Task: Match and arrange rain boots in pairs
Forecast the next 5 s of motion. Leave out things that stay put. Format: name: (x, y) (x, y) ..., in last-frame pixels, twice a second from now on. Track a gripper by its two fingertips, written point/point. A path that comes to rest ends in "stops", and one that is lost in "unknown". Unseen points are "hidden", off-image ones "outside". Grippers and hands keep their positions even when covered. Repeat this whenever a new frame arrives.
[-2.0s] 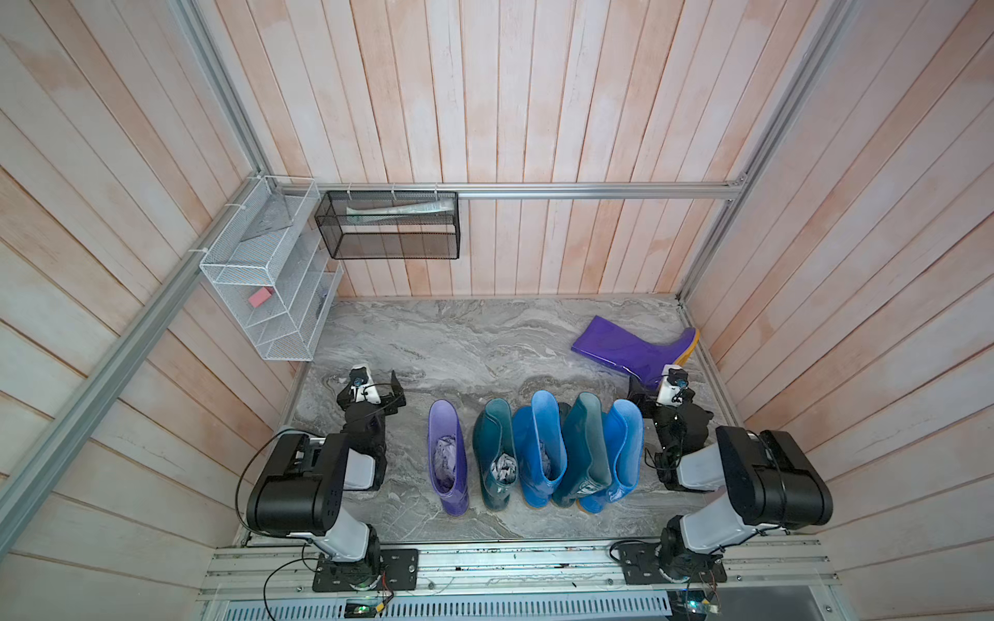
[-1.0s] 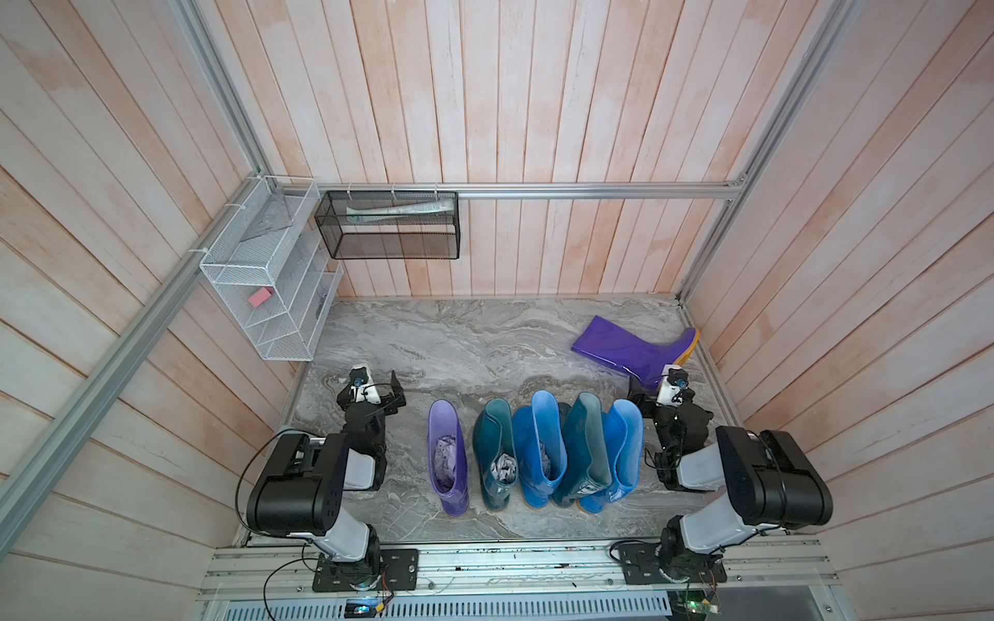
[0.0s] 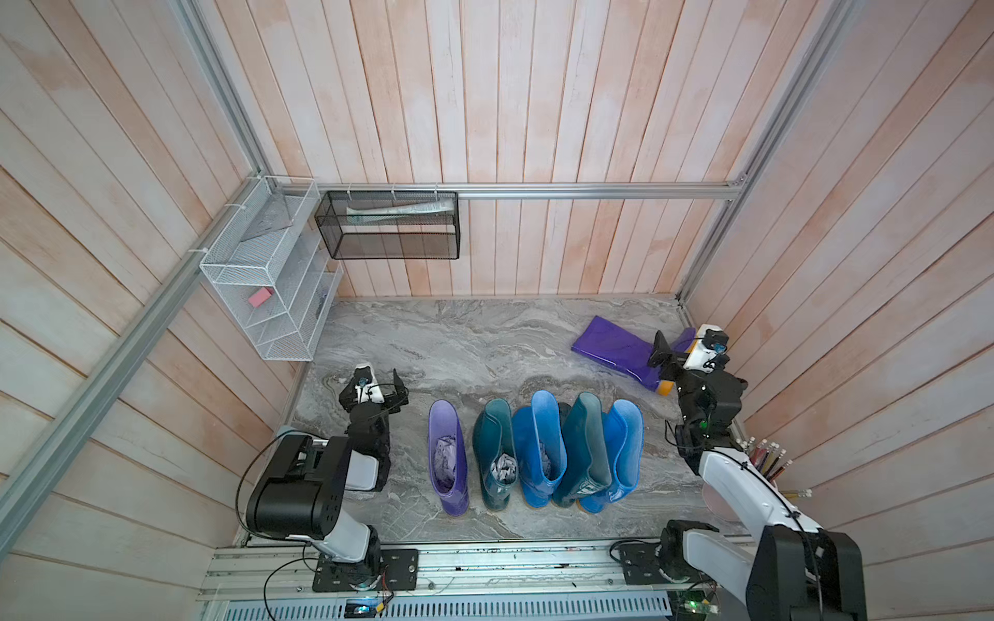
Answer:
teal rain boot: (494, 453) (494, 453) (494, 453) (494, 453) (494, 453) (494, 453) (494, 453) (499, 445) (490, 416) (465, 379) (440, 341)
robot's left gripper: (355, 379)/(394, 371) (351, 350)/(392, 342) (375, 282)/(420, 271) (445, 338)/(493, 336) (467, 395)/(512, 397) (481, 423)/(521, 426) (501, 437)/(505, 437) (502, 428)/(503, 428) (495, 401)/(496, 402) (475, 350)/(477, 350) (441, 311)/(443, 311)
robot's right gripper: (659, 332)/(701, 339) (663, 321)/(705, 327) (665, 316)/(707, 322) (656, 330)/(696, 338) (656, 339)/(695, 347) (656, 341)/(695, 350) (653, 346)/(692, 354) stops

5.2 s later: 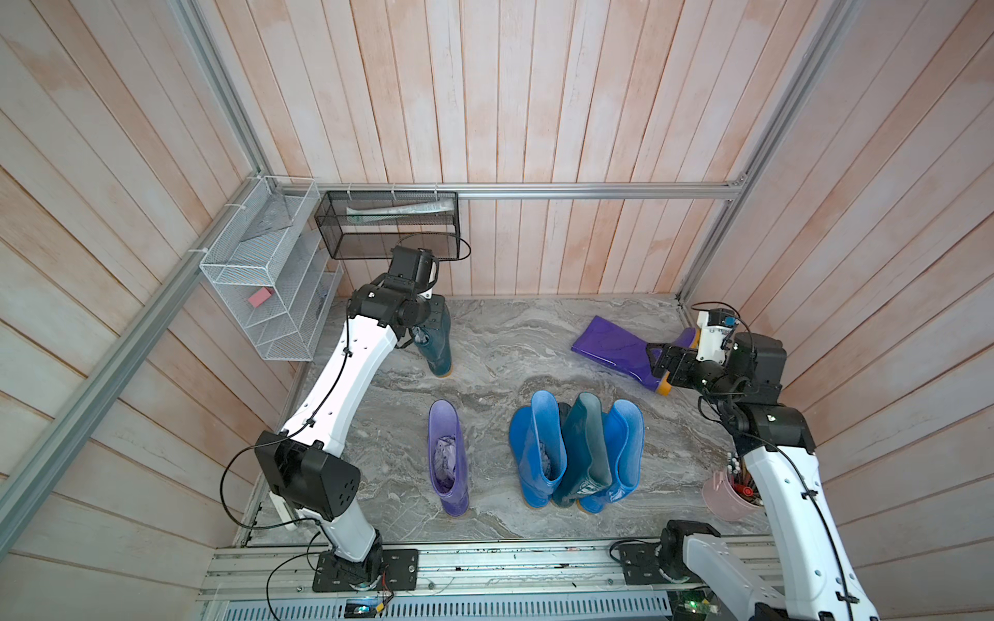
teal rain boot: (430, 326) (404, 320) stops
teal rain boot: (582, 450) (582, 450) (582, 450) (582, 450) (582, 450) (582, 450) (582, 450) (582, 450) (582, 450) (579, 448) (578, 421)
robot's left gripper: (426, 308)/(427, 309) (397, 301)/(399, 302) (392, 293)/(393, 294) (395, 300)/(396, 301) (389, 292)/(402, 300) (389, 270)/(412, 278) (421, 313)/(446, 315) (419, 329)/(444, 331) (423, 330)/(448, 332) stops
robot's right gripper: (648, 346)/(684, 354) (648, 346)/(684, 354) (648, 348)/(684, 356) (648, 349)/(684, 356) (647, 349)/(683, 356) (629, 346)/(663, 348) (583, 390)/(611, 384) (579, 409)/(606, 406) (578, 417)/(600, 415) (577, 413)/(579, 413) (583, 376)/(585, 376)

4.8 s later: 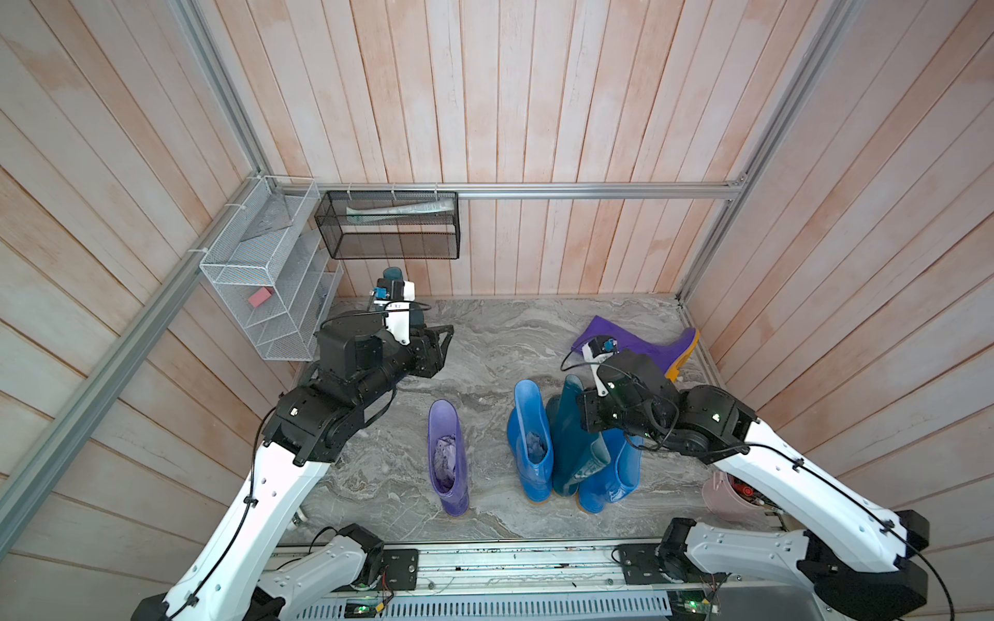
teal rain boot: (576, 436) (581, 391) (559, 337) (514, 310) (506, 328) (499, 329) (499, 329) (499, 329) (500, 329) (499, 327) (488, 324)
robot's left gripper: (428, 327)/(453, 330) (431, 328)/(456, 331) (437, 322)/(463, 324) (446, 322)/(471, 324) (449, 325)/(473, 326) (457, 319)/(483, 319) (475, 306)/(502, 306) (489, 307)/(518, 309) (492, 299)/(518, 304) (502, 301)/(503, 301) (483, 292)/(483, 292)
robot's right gripper: (578, 397)/(580, 397) (585, 353)/(587, 353) (561, 303)/(563, 302) (519, 273)/(521, 273) (503, 294)/(505, 294) (494, 284)/(502, 284) (532, 266)/(546, 267) (578, 303)/(595, 304) (589, 327)/(607, 328) stops

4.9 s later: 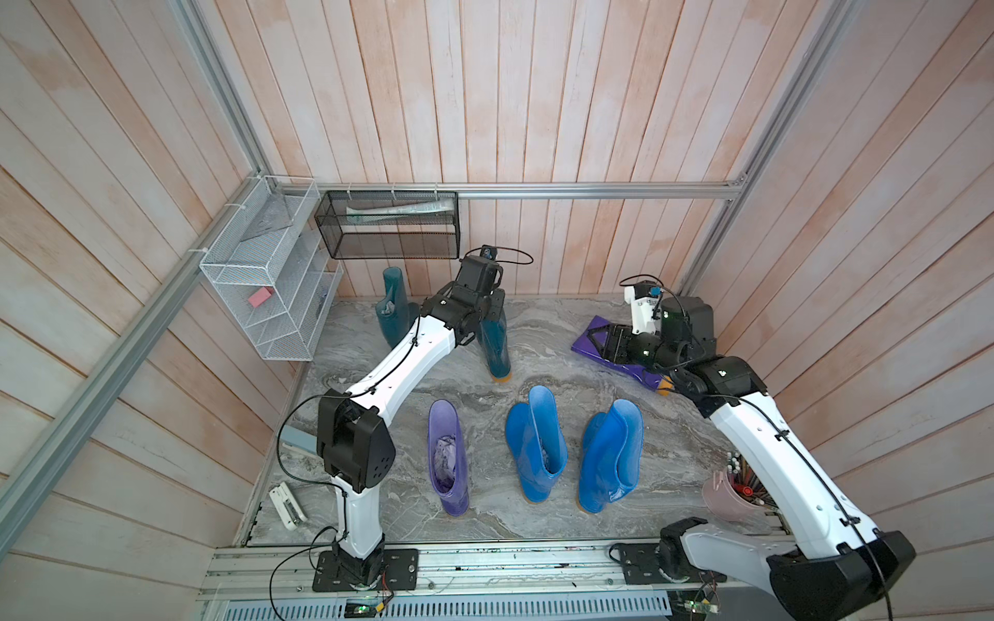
teal rain boot: (492, 324) (477, 323) (451, 321) (437, 320) stops
robot's left gripper: (486, 293)/(487, 294) (466, 288)/(467, 288) (445, 282)/(446, 283) (430, 282)/(430, 282) (426, 281)/(431, 282) (425, 271)/(441, 275) (428, 290)/(448, 294) (410, 347)/(431, 351) (423, 354)/(443, 359) (439, 365)/(457, 374) (441, 370)/(458, 384)
robot's right gripper: (588, 333)/(606, 334) (589, 333)/(606, 334) (587, 334)/(603, 335) (585, 333)/(602, 335) (585, 333)/(601, 335) (580, 335)/(598, 337) (541, 353)/(564, 349) (527, 399)/(553, 392) (534, 416)/(557, 411) (543, 414)/(549, 413) (536, 399)/(538, 398)

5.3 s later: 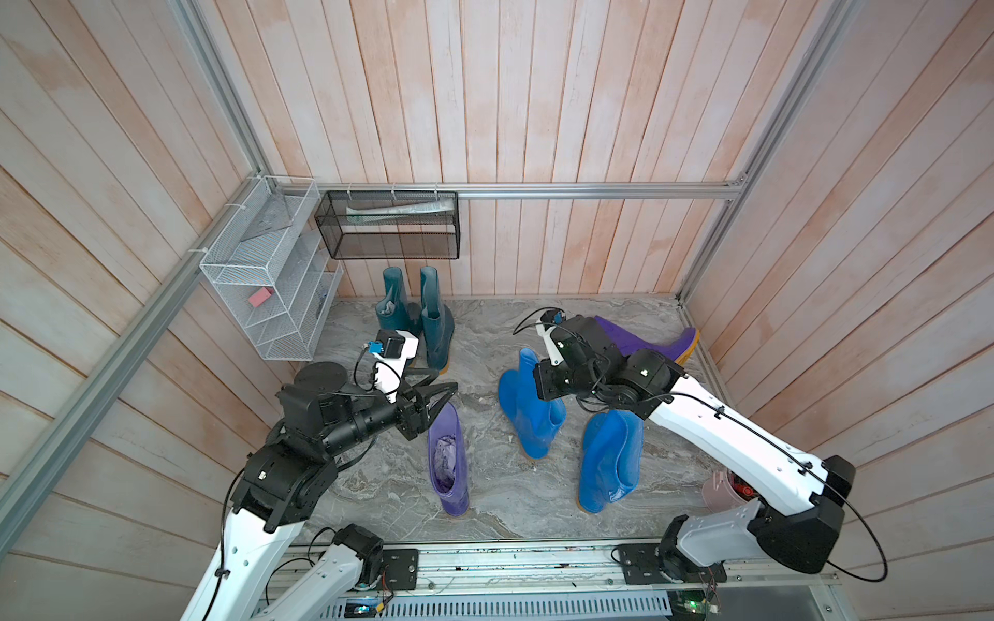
blue rain boot: (530, 404) (522, 365) (507, 335) (504, 326) (499, 323) stops
robot's left gripper: (440, 373)/(457, 387) (441, 372)/(458, 385) (443, 372)/(460, 385) (442, 374)/(459, 388) (442, 374)/(459, 388) (442, 375)/(459, 388) (441, 373)/(460, 387) (447, 366)/(465, 380) (457, 360)/(473, 377) (476, 364)/(490, 382) (498, 367)/(513, 385)
robot's right gripper: (535, 373)/(537, 372) (525, 333)/(527, 333) (504, 296)/(505, 296) (502, 291)/(504, 291) (497, 290)/(499, 290) (494, 288)/(498, 289) (491, 279)/(500, 281) (503, 265)/(514, 266) (545, 309)/(561, 308) (597, 364)/(621, 365) (614, 405)/(643, 407)

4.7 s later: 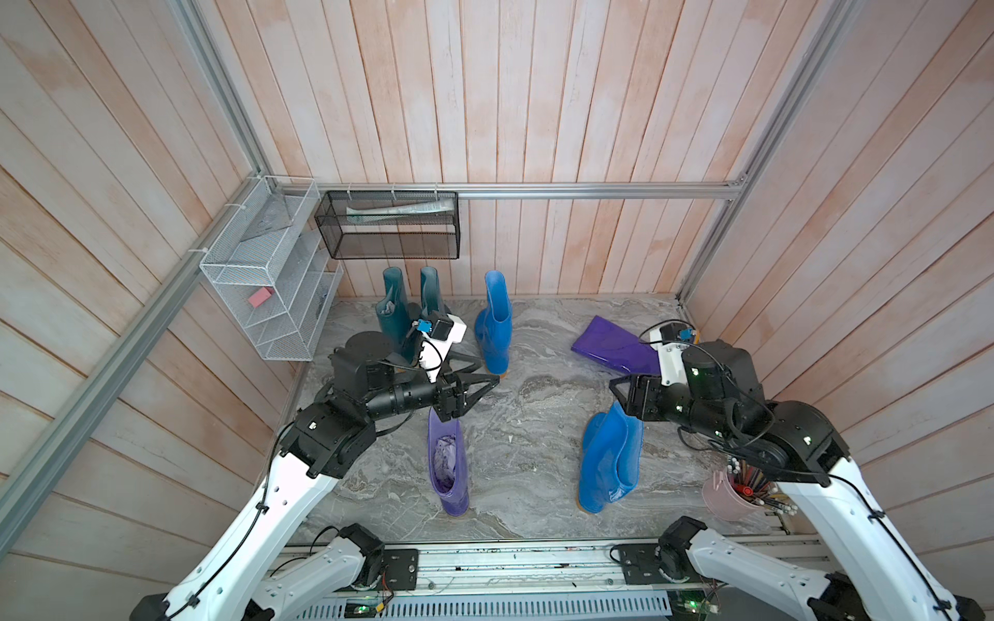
blue rain boot: (612, 455) (610, 455) (606, 455) (606, 455) (598, 435) (581, 385) (561, 358) (541, 331) (531, 321) stops
robot's left gripper: (484, 363)/(499, 380) (498, 366)/(513, 384) (497, 368)/(513, 386) (495, 368)/(511, 386) (492, 369)/(508, 387) (485, 371)/(502, 388) (471, 370)/(490, 385) (464, 373)/(484, 388) (461, 375)/(481, 389) (440, 361)/(465, 370) (426, 374)/(453, 381)
robot's right gripper: (611, 384)/(638, 385) (612, 419)/(639, 421) (612, 422)/(621, 423) (614, 422)/(616, 422) (604, 402)/(606, 402) (584, 351)/(585, 351) (565, 305)/(566, 305) (536, 288)/(537, 288) (522, 292)/(523, 292) (520, 290)/(524, 290) (516, 287)/(527, 286)

